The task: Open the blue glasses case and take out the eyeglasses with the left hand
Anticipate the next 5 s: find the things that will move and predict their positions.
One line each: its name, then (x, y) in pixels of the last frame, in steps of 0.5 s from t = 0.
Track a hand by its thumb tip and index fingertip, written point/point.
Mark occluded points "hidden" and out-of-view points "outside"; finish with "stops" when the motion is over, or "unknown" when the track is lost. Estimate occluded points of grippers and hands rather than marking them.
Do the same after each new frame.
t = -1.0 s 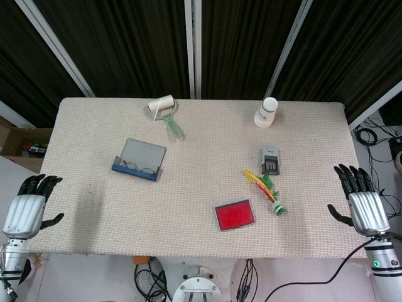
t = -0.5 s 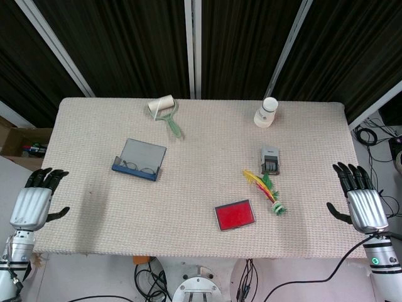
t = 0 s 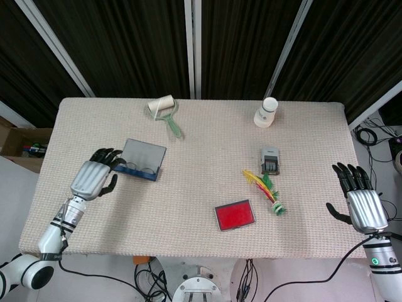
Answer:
blue glasses case: (140, 160) (140, 160) (140, 161) (140, 169) (136, 174) (143, 179) (153, 188) (155, 192) (155, 192) (154, 192) (151, 188)
thin-framed eyeglasses: (138, 168) (138, 168) (137, 170) (131, 176) (126, 176) (133, 177) (146, 180) (150, 182) (150, 182) (150, 182) (150, 178)
left robot hand: (116, 175)/(126, 162) (146, 176)/(149, 167) (148, 180)/(149, 172) (133, 186)/(134, 180) (108, 168)/(110, 166) (123, 164)/(124, 163) (144, 167)/(147, 164) (145, 171)/(150, 165) (152, 177)/(155, 168) (150, 176)/(153, 169) (149, 173)/(154, 166)
right robot hand: (327, 203)/(332, 165) (327, 202)/(333, 164) (327, 202)/(332, 164) (327, 203)/(333, 165) (328, 203)/(335, 165) (331, 203)/(338, 166) (331, 204)/(338, 166) (330, 204)/(338, 166) (332, 205)/(340, 167) stops

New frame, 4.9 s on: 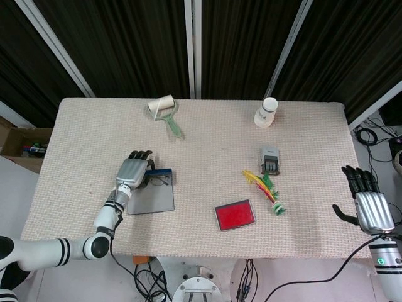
blue glasses case: (151, 191) (150, 175) (146, 164) (145, 162) stops
thin-framed eyeglasses: (150, 181) (152, 166) (148, 168) (149, 177) (150, 177) (150, 177) (150, 178) (150, 179) (149, 181) (158, 192) (172, 203)
left robot hand: (150, 176)/(154, 169) (149, 162)/(153, 154) (144, 150)/(149, 143) (142, 147)/(146, 136) (142, 162)/(145, 143) (150, 178)/(155, 169) (151, 177)/(153, 172) (151, 177)/(152, 174) (150, 178)/(151, 175) (157, 189)/(159, 186) (168, 200)/(174, 189)

